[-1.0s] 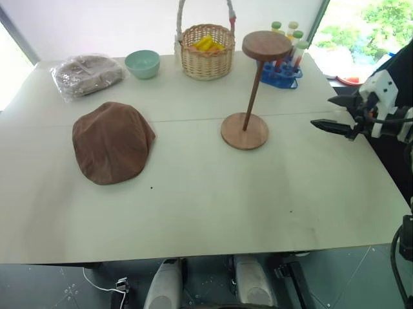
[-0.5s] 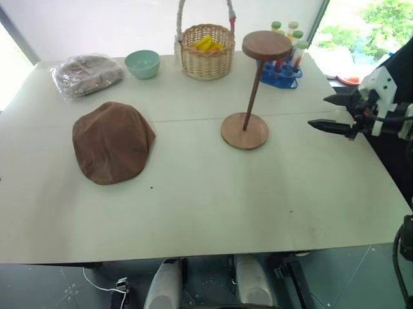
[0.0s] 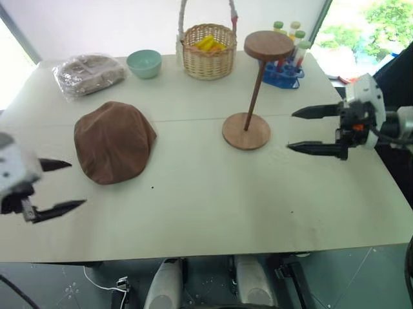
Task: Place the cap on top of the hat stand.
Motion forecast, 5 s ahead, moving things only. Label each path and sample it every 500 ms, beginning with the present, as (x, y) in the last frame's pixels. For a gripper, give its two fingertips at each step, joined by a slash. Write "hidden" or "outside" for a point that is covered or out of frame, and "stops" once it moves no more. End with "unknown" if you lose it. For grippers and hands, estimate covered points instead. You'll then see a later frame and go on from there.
brown flat cap: (114, 142) (127, 137) (131, 134) (133, 130) (141, 102) (193, 4) (306, 18) (294, 67) (287, 72) (286, 71) (283, 69)
left gripper: (72, 165)/(87, 200) (97, 158)/(113, 187) (118, 145)/(125, 162) (127, 135)/(130, 142) (126, 136)/(128, 140) outside (277, 3)/(275, 8) (278, 62)/(276, 66) (221, 28)/(233, 73) (184, 55)/(188, 87) (165, 68)/(164, 90)
right gripper: (291, 115)/(286, 146) (272, 131)/(267, 167) (270, 127)/(265, 163) (271, 121)/(264, 158) (287, 106)/(276, 141) (351, 55)/(328, 88) (393, 32)/(366, 62) (373, 50)/(348, 82) (347, 91)/(320, 125) (309, 78)/(280, 117) (283, 66)/(252, 104)

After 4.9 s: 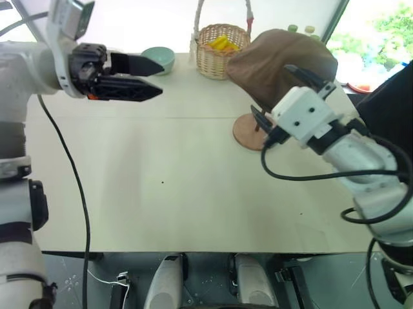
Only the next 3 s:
brown flat cap: (283, 70) (280, 66) (276, 62) (272, 55) (274, 65) (277, 70) (277, 71)
left gripper: (165, 69)/(163, 91) (167, 63)/(166, 85) (169, 57)/(168, 79) (168, 49)/(168, 70) (155, 35)/(157, 54) (147, 33)/(150, 51) (142, 40)/(146, 60)
right gripper: (284, 66)/(251, 106) (277, 65)/(255, 95) (270, 64)/(259, 85) (264, 61)/(263, 73) (271, 82)/(271, 94) (304, 79)/(296, 104) (364, 67)/(345, 100)

